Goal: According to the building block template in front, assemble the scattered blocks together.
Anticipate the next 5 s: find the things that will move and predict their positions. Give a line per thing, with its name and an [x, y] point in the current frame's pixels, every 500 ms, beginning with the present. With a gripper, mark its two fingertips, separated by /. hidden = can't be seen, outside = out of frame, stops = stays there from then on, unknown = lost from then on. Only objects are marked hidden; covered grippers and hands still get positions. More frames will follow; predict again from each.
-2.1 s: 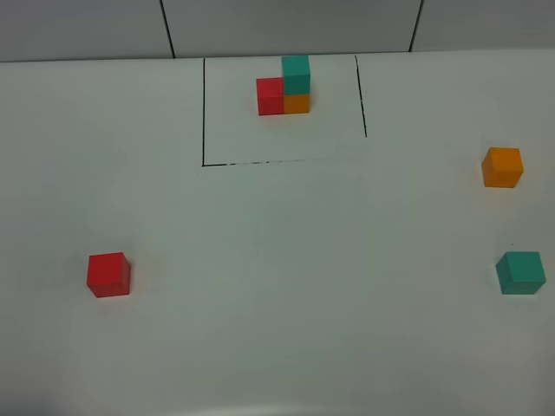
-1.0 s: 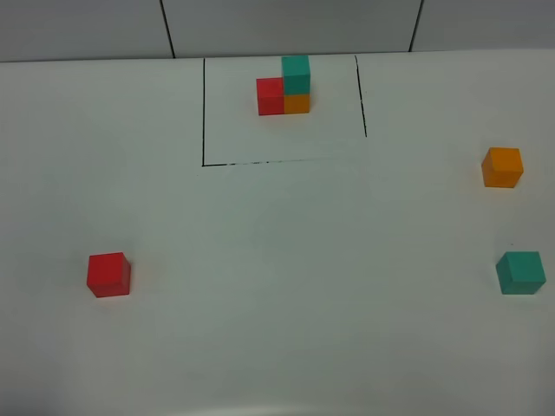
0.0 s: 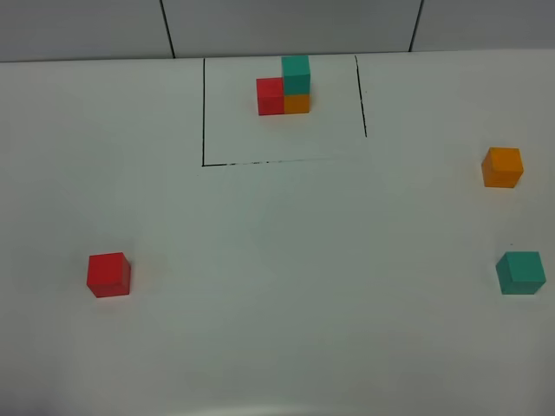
red cube: [108, 275] [108, 275] [108, 275] [108, 275] [108, 275] [108, 275] [108, 275] [108, 274] [107, 270] [135, 228] [201, 190]
left gripper: outside outside [35, 270]/[0, 282] [85, 289]/[4, 291] [114, 274]/[29, 277] [132, 260]/[46, 265] [130, 259]/[46, 266] [139, 280]/[66, 283] [128, 278]/[83, 276] [152, 241]/[121, 221] [218, 211]/[190, 185]

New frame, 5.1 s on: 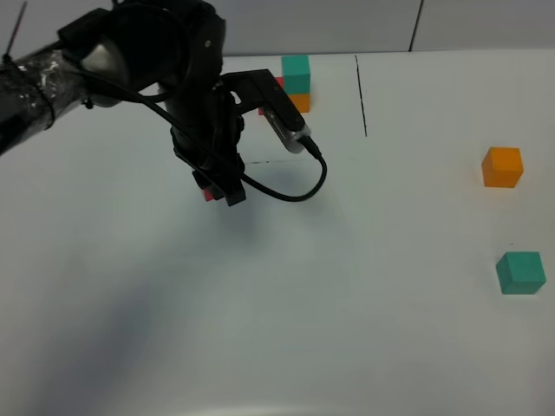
red cube: [217, 180] [266, 173] [284, 191] [285, 199] [285, 205] stops
left gripper: [234, 204]/[207, 177] [270, 204]/[265, 168] [283, 219]/[283, 183] [284, 228]/[284, 188] [288, 228]/[284, 187] [301, 204]/[279, 164] [257, 154]/[206, 109] [177, 140]/[113, 110] [101, 152]/[44, 135] [30, 203]/[12, 195] outside

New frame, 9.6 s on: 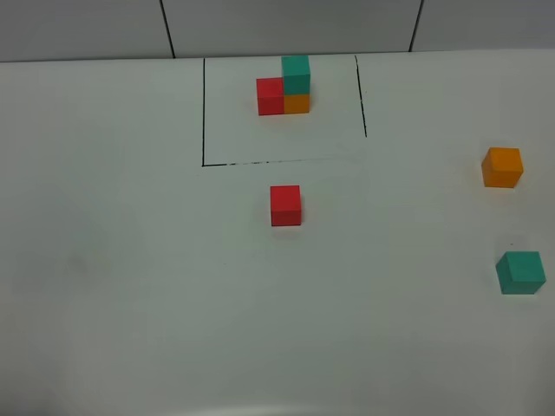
orange cube: [502, 167] [502, 167] [502, 167] [502, 167] [502, 167] [502, 167] [478, 174] [423, 186] [354, 202] [331, 207] [322, 207]
right gripper: outside outside [517, 214]/[553, 208] [490, 189]/[548, 180] [462, 164]/[541, 152] [474, 179]/[543, 174] [460, 187]/[503, 172] [427, 205]/[438, 178] [378, 226]/[368, 192] [355, 228]/[346, 195] [347, 230]/[338, 196]

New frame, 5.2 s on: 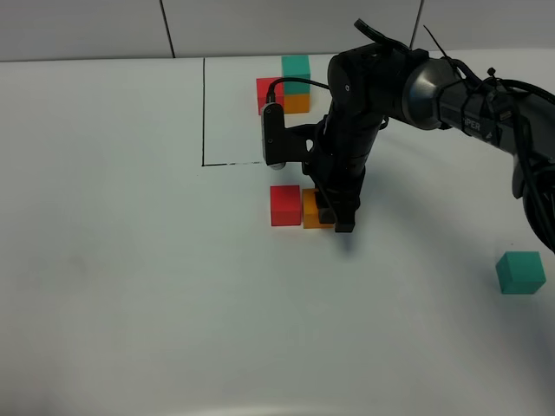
teal cube: [520, 272] [520, 272] [520, 272] [520, 272] [520, 272] [520, 272] [512, 264] [496, 246] [480, 229] [408, 195] [323, 183]
right gripper: [343, 231]/[334, 197] [340, 230]/[331, 196] [339, 231]/[331, 194] [338, 233]/[331, 191] [339, 225]/[342, 176] [394, 220]/[429, 177] [456, 231]/[512, 195] [455, 238]/[503, 204] [453, 246]/[493, 214] [411, 231]/[418, 190] [343, 211]/[331, 174]

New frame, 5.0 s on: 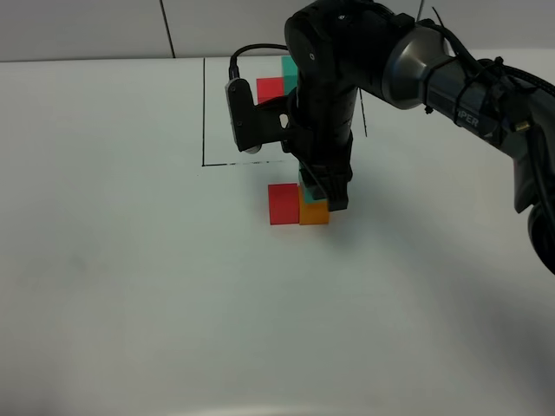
right gripper: [337, 209]/[324, 172] [323, 203]/[316, 168] [323, 207]/[317, 173] [323, 210]/[317, 175] [323, 212]/[317, 176] [320, 215]/[324, 166] [346, 159]/[389, 105] [460, 186]/[510, 151] [528, 211]/[553, 196] outside outside

